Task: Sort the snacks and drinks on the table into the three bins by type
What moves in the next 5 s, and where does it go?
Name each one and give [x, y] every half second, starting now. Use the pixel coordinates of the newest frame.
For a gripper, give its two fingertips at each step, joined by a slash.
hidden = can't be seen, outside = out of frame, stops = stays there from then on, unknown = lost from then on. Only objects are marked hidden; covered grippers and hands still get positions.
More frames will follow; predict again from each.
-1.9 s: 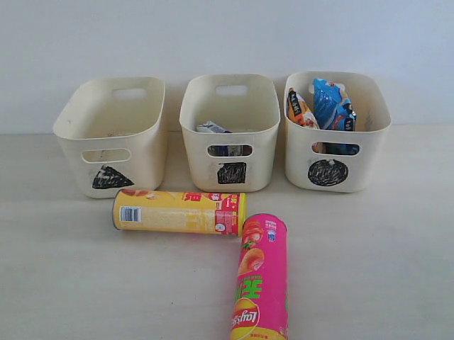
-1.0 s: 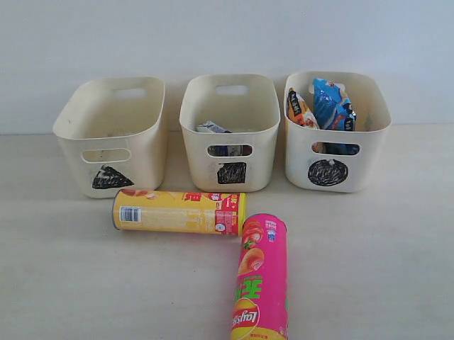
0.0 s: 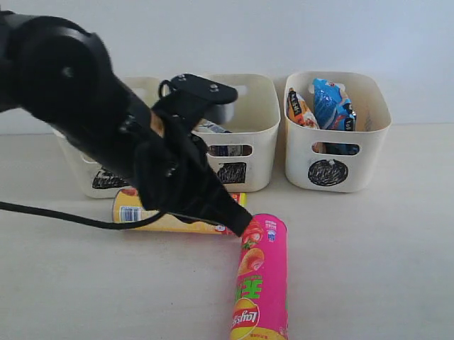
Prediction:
pink Lay's chip can: [261, 280] [261, 280] [259, 281] [255, 280] [277, 266] [209, 112] [84, 31] [113, 75] [118, 131] [115, 143] [115, 143]
yellow Lay's chip can: [179, 212] [179, 212] [180, 210] [180, 209] [178, 213] [175, 222] [172, 232] [174, 227] [175, 220] [175, 220] [174, 224]
robot's left gripper: [218, 219]/[220, 220] [221, 237]/[281, 282] [230, 265]/[291, 300] [242, 284]/[282, 305] [275, 288]/[316, 314] [200, 110]/[238, 131] [78, 33]/[115, 40] [113, 86]/[144, 89] [105, 90]/[148, 95] [94, 63]/[96, 64] [118, 95]/[119, 97]

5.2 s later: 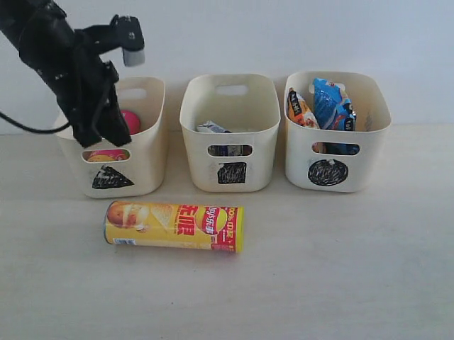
yellow Lay's chip can: [174, 226] [175, 222] [175, 223] [175, 224] [175, 223] [162, 187] [129, 97] [115, 62] [129, 106] [138, 130] [138, 130]
robot's left gripper: [124, 139]/[124, 141] [169, 186]/[159, 214] [184, 189]/[174, 242] [188, 199]/[182, 247] [194, 214]/[188, 257] [187, 214]/[184, 246] [132, 48]/[166, 63] [107, 64]/[141, 65] [104, 78]/[152, 81] [98, 55]/[112, 58] [45, 66]/[47, 67]

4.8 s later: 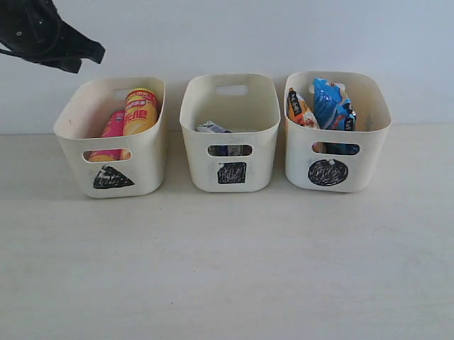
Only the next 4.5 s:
robot's left gripper: [71, 67]/[73, 68] outside/[3, 81] outside outside outside outside outside outside stops

